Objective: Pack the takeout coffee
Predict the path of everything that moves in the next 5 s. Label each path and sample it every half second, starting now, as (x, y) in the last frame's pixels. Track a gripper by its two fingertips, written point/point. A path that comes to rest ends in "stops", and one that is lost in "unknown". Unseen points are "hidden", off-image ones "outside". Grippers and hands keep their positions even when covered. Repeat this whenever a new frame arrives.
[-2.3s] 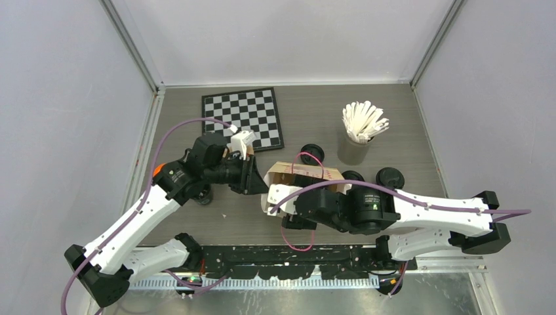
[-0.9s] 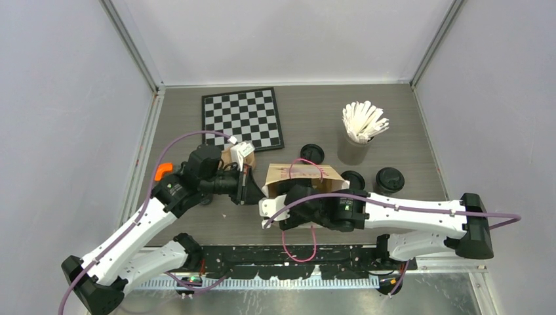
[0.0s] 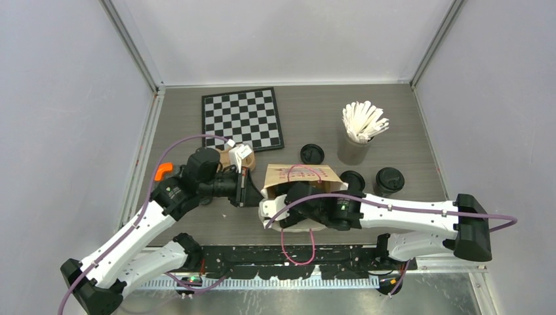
robot's right gripper: (291, 203)/(288, 180) (288, 201)/(286, 179) (289, 199)/(287, 176) (291, 199)/(289, 177) (298, 201)/(296, 178) (292, 201)/(289, 178) (300, 199)/(298, 175) (310, 194)/(309, 171) (314, 191)/(313, 168) (310, 194)/(308, 172) (309, 199)/(306, 176)

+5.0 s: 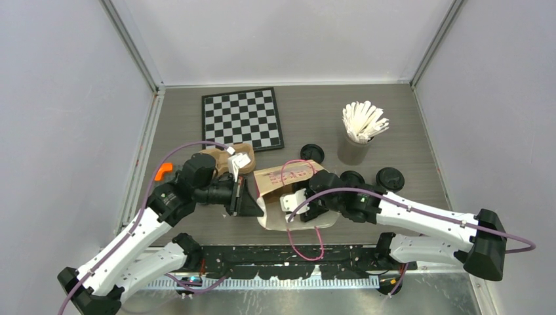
robot's right gripper: (310, 199)/(306, 176) (308, 197)/(304, 175) (307, 196)/(303, 174) (306, 194)/(304, 172) (310, 196)/(306, 171) (313, 200)/(308, 175) (315, 201)/(310, 175) (315, 202)/(311, 177) (315, 202)/(312, 184) (308, 195)/(307, 189) (302, 187)/(302, 185)

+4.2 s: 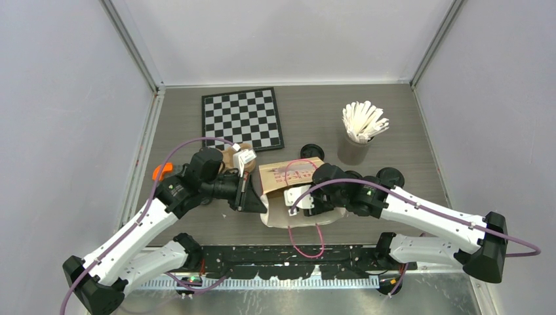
paper bag with pink handles: (301, 193) (299, 192) (298, 190) (295, 188) (293, 186) (290, 185) (290, 184) (290, 184) (291, 184) (294, 182) (297, 187)
robot's right gripper: (314, 201)/(312, 186) (303, 191)/(302, 187) (302, 184)/(302, 182) (303, 181)/(303, 180) (300, 178)/(300, 177) (298, 175)/(298, 174) (294, 173)/(294, 172) (292, 173)/(292, 172) (298, 174)/(299, 171) (309, 182)/(312, 172) (322, 177)/(336, 161)

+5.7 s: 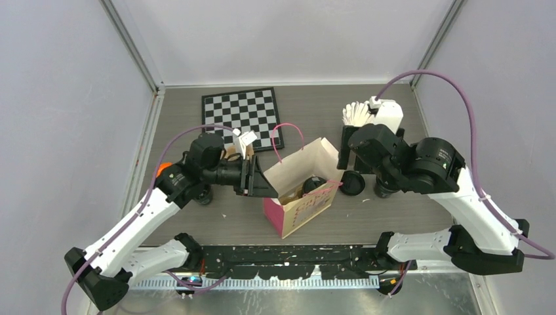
robot's left gripper: (272, 194)/(278, 194) (256, 189)/(272, 197) (244, 191)/(263, 198) (242, 195)/(261, 205) (241, 196)/(261, 208) (239, 196)/(259, 208) (237, 193)/(257, 207) (236, 193)/(257, 207) (230, 188)/(253, 200) (237, 188)/(254, 187) (251, 191)/(261, 186)
robot's right gripper: (342, 154)/(374, 155) (384, 159)/(416, 171) (376, 163)/(402, 177) (383, 169)/(406, 185) (382, 171)/(404, 188) (382, 172)/(402, 188) (383, 171)/(402, 187) (383, 171)/(401, 186) (382, 170)/(402, 183) (382, 166)/(405, 179) (382, 165)/(407, 176)

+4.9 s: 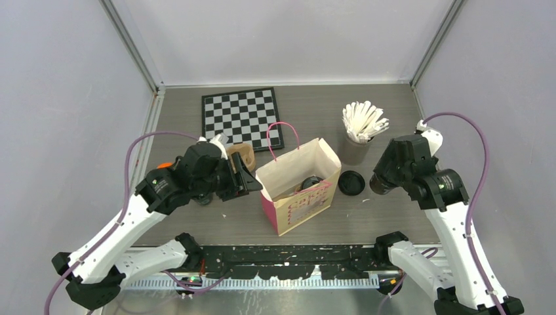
black lidded coffee cup: (385, 178) (387, 172) (376, 160) (356, 144) (337, 147) (317, 164) (309, 175) (299, 182) (292, 183) (289, 184) hidden
robot's left gripper: (249, 191)/(261, 186) (259, 187)/(262, 186) (265, 186)/(265, 186) (269, 189)/(269, 189) (271, 183)/(272, 183) (267, 172)/(268, 172) (256, 158)/(269, 156) (251, 172)/(267, 167) (264, 167)/(266, 167) (266, 166)/(266, 166) (272, 160)/(272, 160)
robot's right gripper: (382, 166)/(406, 177) (386, 161)/(412, 171) (377, 153)/(403, 158) (356, 135)/(378, 131) (337, 143)/(356, 134) (316, 163)/(334, 147) (309, 182)/(325, 162) (295, 192)/(309, 169) (290, 194)/(300, 168) (287, 195)/(296, 168) (292, 192)/(300, 165)

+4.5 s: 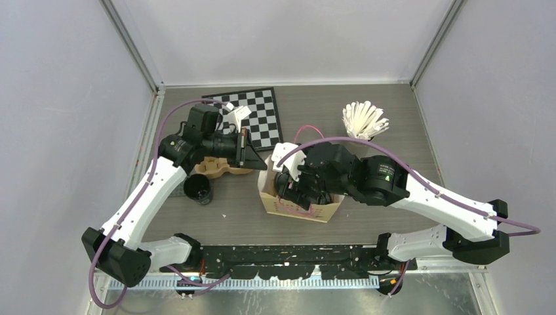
paper bag with pink handles: (301, 187) (301, 184) (301, 189) (301, 204) (300, 206) (298, 207) (295, 207) stops
robot's left gripper: (266, 166)/(267, 166) (272, 160)/(272, 160) (263, 170)/(267, 173) (250, 189)/(258, 191) (251, 196)/(260, 198) (256, 205)/(262, 207) (259, 206)/(259, 206) (259, 208)/(259, 208) (257, 213)/(258, 213) stops
robot's right gripper: (287, 195)/(296, 168) (293, 193)/(301, 166) (294, 201)/(300, 174) (286, 214)/(289, 188) (283, 216)/(286, 190) (282, 217)/(285, 193) (286, 216)/(290, 192) (281, 216)/(284, 192) (280, 211)/(282, 188) (282, 211)/(284, 188) (279, 209)/(279, 186)

